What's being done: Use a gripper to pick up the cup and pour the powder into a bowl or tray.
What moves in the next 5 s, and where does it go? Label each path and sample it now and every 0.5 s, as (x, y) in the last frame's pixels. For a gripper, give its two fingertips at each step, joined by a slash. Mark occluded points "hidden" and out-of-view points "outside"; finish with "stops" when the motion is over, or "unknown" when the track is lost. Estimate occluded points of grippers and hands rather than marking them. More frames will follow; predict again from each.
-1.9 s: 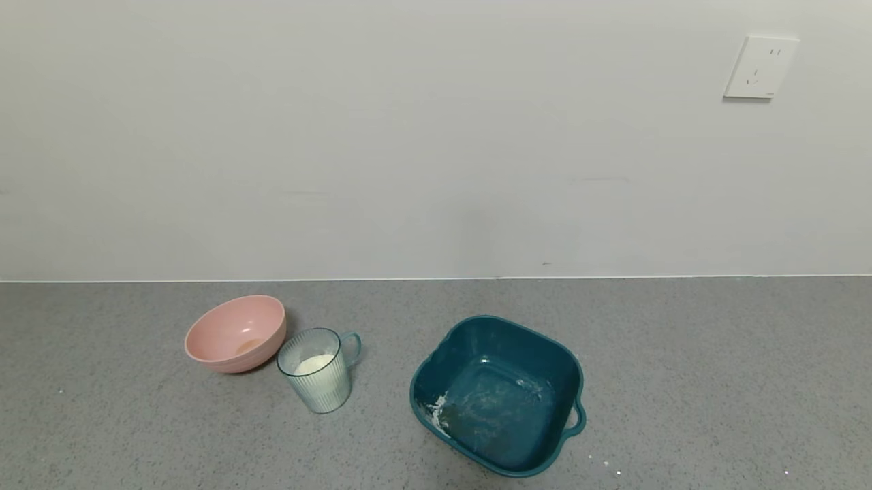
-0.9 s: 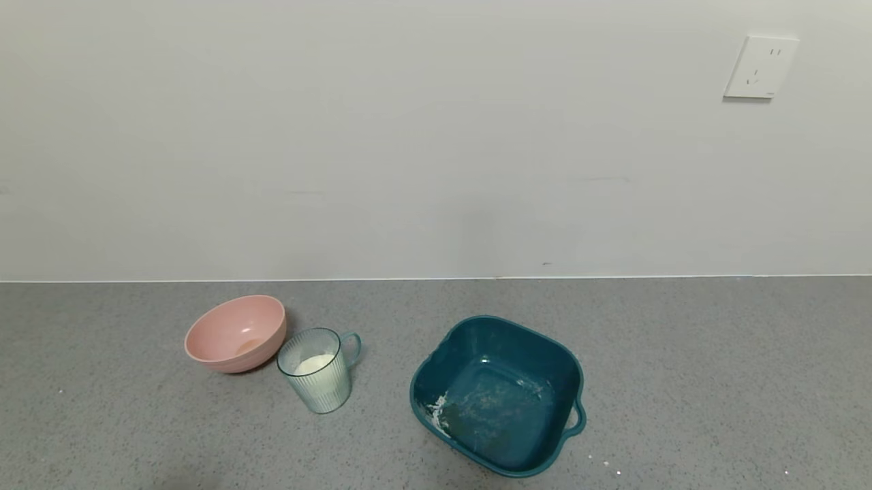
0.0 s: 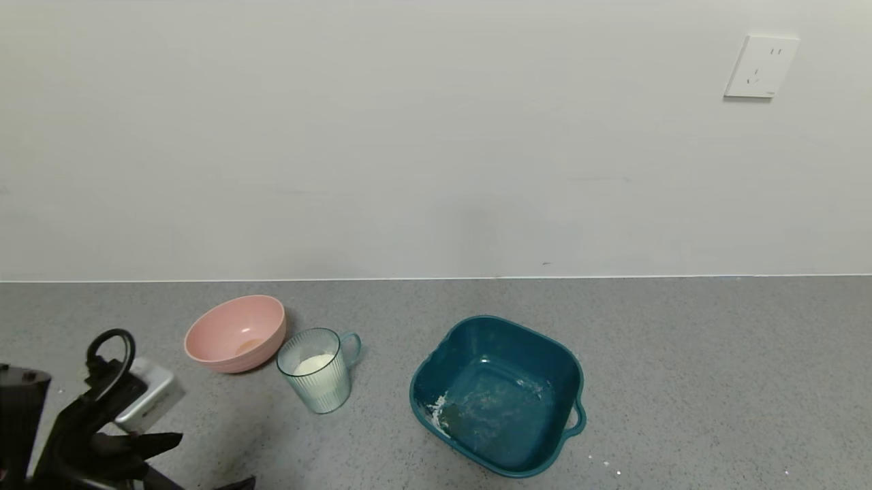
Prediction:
robot's left gripper: (175, 434)/(248, 473) (231, 423)/(294, 455) (254, 408)/(314, 435) (268, 399)/(325, 423) (274, 397)/(331, 419) (278, 405)/(335, 424) (287, 384)/(343, 400) (294, 373)/(349, 387) (300, 366)/(354, 379) (308, 367)/(348, 376) (307, 366)/(347, 375)

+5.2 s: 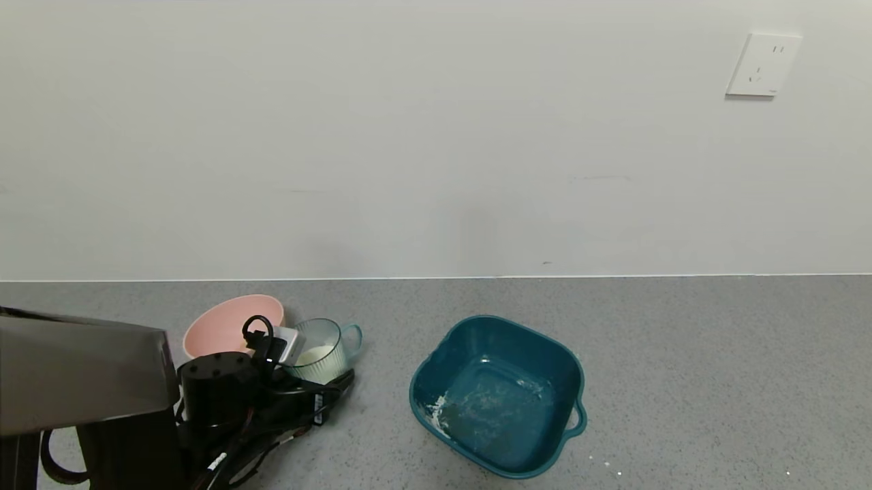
ribbed glass cup with white powder: (319, 359) (310, 335) (323, 293) (352, 275) (378, 272) (395, 286) (408, 300) (414, 312) (416, 321) stops
robot's left gripper: (306, 362)/(346, 371) (293, 344)/(336, 353) (297, 297)/(344, 310) (319, 279)/(368, 296) (340, 272)/(387, 293) (355, 277)/(398, 303) (371, 290)/(405, 325) (382, 292)/(406, 332) (386, 290)/(400, 334) (389, 277)/(394, 321) (401, 283)/(398, 327)

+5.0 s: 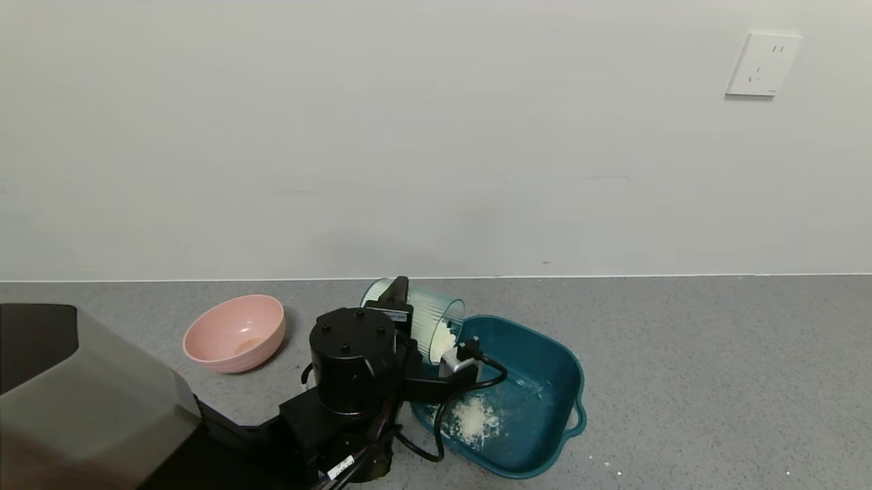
ribbed glass cup with white powder: (414, 320) (418, 320) (421, 320) (425, 321) (430, 324) (431, 328) (431, 333) (431, 334) (430, 333) (429, 330) (429, 316)
robot's left gripper: (401, 283)/(398, 327) (408, 284)/(398, 326) (414, 285)/(400, 326) (417, 285)/(401, 325) (426, 288)/(407, 327) (427, 291)/(407, 329) (429, 300)/(407, 337) (428, 300)/(407, 337) (422, 300)/(408, 340) (408, 291)/(415, 334) (403, 287)/(426, 327)

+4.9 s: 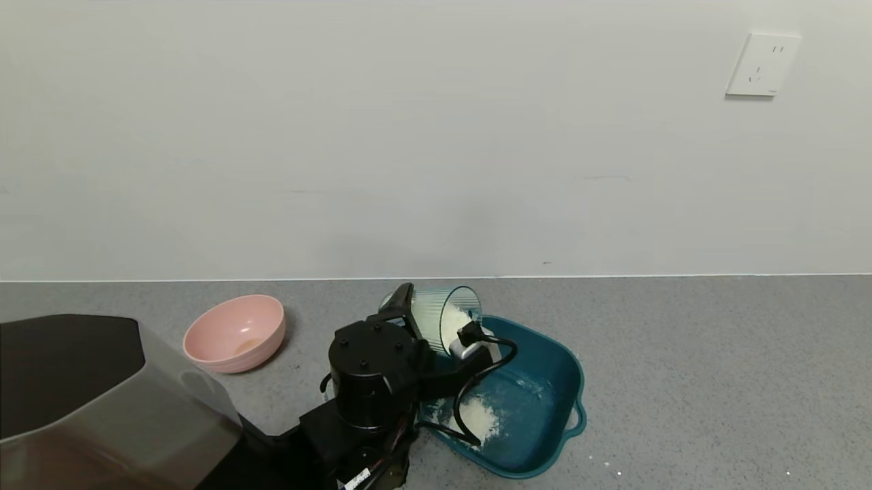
ribbed glass cup with white powder: (432, 320) (411, 291) (390, 261) (365, 275) (353, 283) (365, 297) (375, 312) (378, 321) stops
robot's left gripper: (403, 289)/(425, 330) (383, 268)/(415, 305) (354, 250)/(398, 281) (345, 276)/(385, 300) (338, 288)/(375, 305) (352, 300)/(388, 314) (362, 315)/(396, 328) (364, 324)/(397, 336) (362, 327)/(402, 341) (354, 329)/(398, 346) (319, 310)/(371, 327)

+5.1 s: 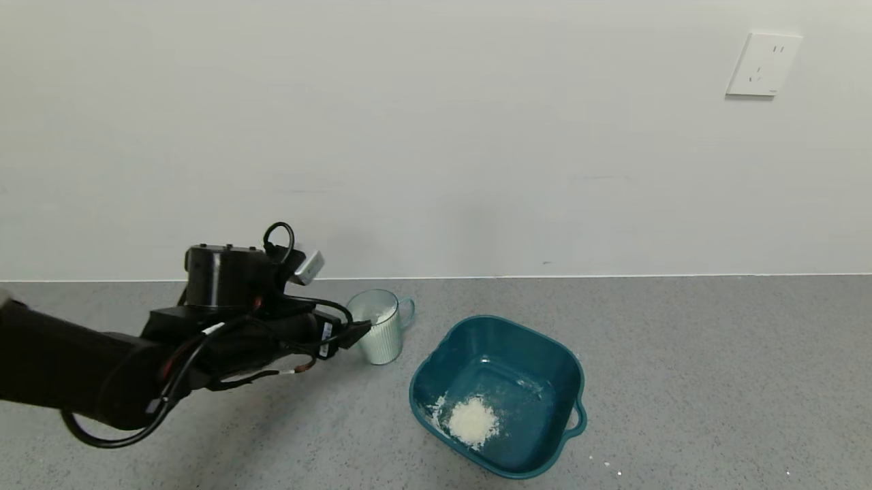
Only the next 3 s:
robot's left gripper: (303, 300)/(358, 317) (178, 289)/(260, 304) outside/(92, 397) outside outside outside outside

